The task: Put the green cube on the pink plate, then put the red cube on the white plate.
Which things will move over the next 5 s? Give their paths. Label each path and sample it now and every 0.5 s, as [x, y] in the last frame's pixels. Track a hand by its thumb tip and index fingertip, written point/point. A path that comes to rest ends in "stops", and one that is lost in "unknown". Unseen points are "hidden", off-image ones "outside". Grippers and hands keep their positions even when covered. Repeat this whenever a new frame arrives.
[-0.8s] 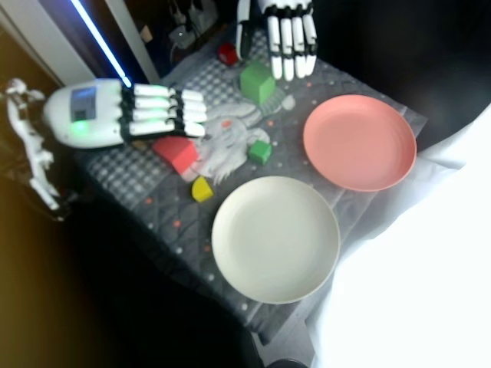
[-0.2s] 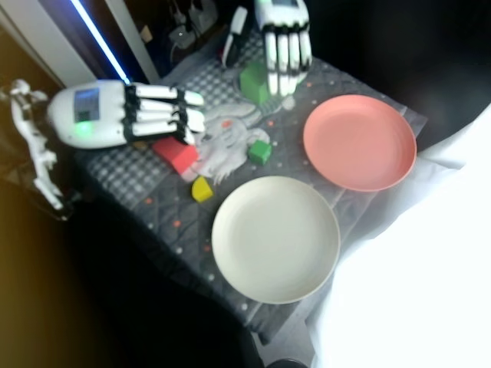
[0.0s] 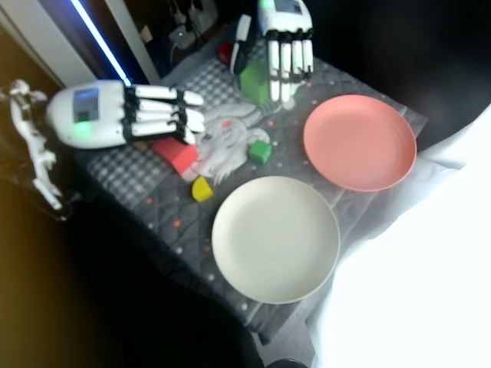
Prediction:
large green cube: [258, 83] [265, 83] [278, 74] [335, 54] [364, 90] [365, 105] [366, 120] [367, 126] stops
large red cube: [176, 152] [176, 152] [176, 152] [176, 152] [176, 152] [176, 152] [176, 152] [176, 152] [176, 152] hidden [219, 140]
left robot hand: [175, 117]/[203, 101] [174, 117]/[201, 103] [176, 117]/[202, 105] [177, 118]/[204, 107] [179, 120]/[206, 108] [182, 122]/[209, 110] [185, 124]/[213, 113] [184, 128]/[213, 126] [182, 133]/[208, 141] [184, 133]/[205, 139] [213, 123]/[235, 126]
right robot hand: [235, 73]/[275, 100] [248, 79]/[269, 97] [256, 75]/[282, 84] [310, 57]/[348, 57] [338, 94]/[377, 105] [329, 89]/[393, 96] [320, 85]/[409, 87] [301, 57]/[398, 43] [285, 30]/[380, 2] [285, 28]/[373, 0] [283, 30]/[363, 5]

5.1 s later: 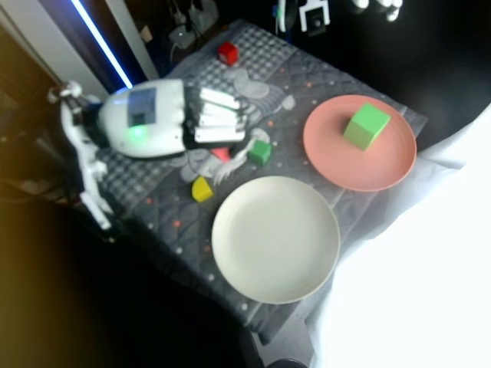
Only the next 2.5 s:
large red cube: [219, 140] [250, 182] hidden hidden [280, 212] [280, 212]
left robot hand: [219, 121]/[242, 124] [250, 162]/[274, 166] [268, 185]/[291, 191] [279, 192]/[312, 205] [289, 179]/[316, 175] [259, 122]/[263, 78]
right robot hand: [282, 31]/[361, 6] [272, 12]/[349, 0] [272, 13]/[349, 0] [272, 13]/[349, 0] [272, 13]/[348, 0] outside

